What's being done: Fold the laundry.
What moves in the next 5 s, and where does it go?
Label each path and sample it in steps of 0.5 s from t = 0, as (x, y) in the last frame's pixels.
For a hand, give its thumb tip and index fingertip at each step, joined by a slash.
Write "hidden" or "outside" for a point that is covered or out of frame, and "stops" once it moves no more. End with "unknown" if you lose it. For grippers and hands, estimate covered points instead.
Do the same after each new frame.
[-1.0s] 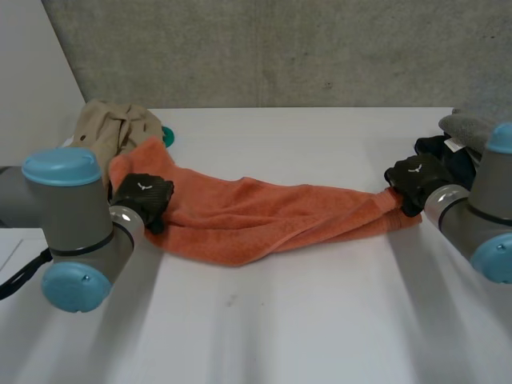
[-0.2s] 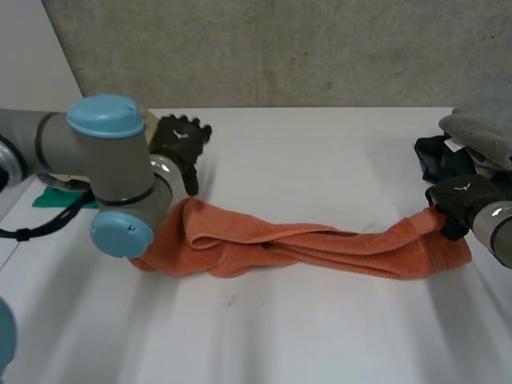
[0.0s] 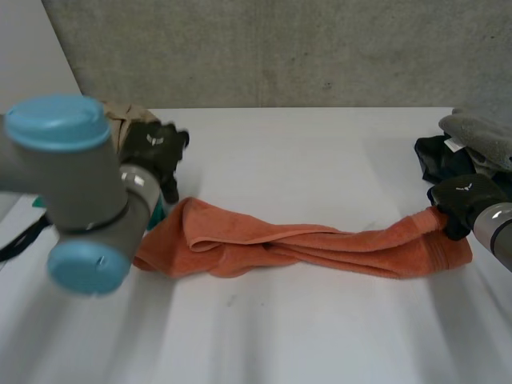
orange towel: (286, 244) (286, 244) (268, 114) (286, 178) (248, 170) (218, 162) (241, 93) (270, 121) (281, 158) (287, 188) (293, 219)
left hand: (173, 201)/(186, 136) (171, 280)/(183, 246) (102, 50)/(104, 38) (114, 133)/(115, 116) (114, 88)/(116, 64) (109, 33)/(114, 18) outside (98, 143)/(93, 125) (97, 156)/(96, 137) (96, 172)/(100, 152) (95, 187)/(103, 167)
right hand: (449, 234)/(435, 207) (450, 237)/(434, 210) (498, 69)/(496, 40) (430, 222)/(418, 178) (403, 211)/(387, 170) (366, 215)/(351, 183) outside (413, 163)/(404, 150) (429, 170)/(417, 157) (449, 179)/(433, 166) (470, 187)/(449, 176)

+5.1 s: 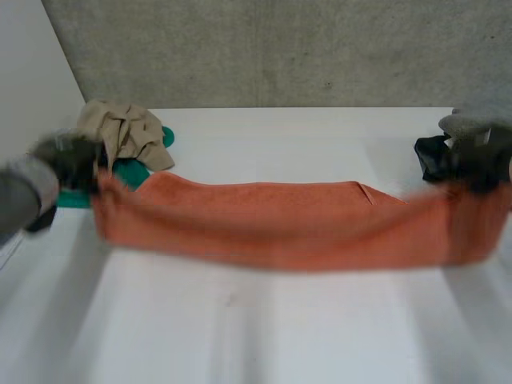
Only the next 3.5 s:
orange towel: (294, 226) (282, 210) (270, 194) stops
left hand: (94, 190)/(104, 170) (103, 211)/(112, 190) (112, 232)/(121, 210) (120, 248)/(131, 218) (128, 265)/(142, 225) (130, 252)/(138, 227) (128, 249)/(141, 229) (122, 266)/(134, 239)
right hand: (474, 189)/(452, 178) (456, 209)/(441, 197) (438, 229)/(430, 216) (440, 228)/(433, 215) stops

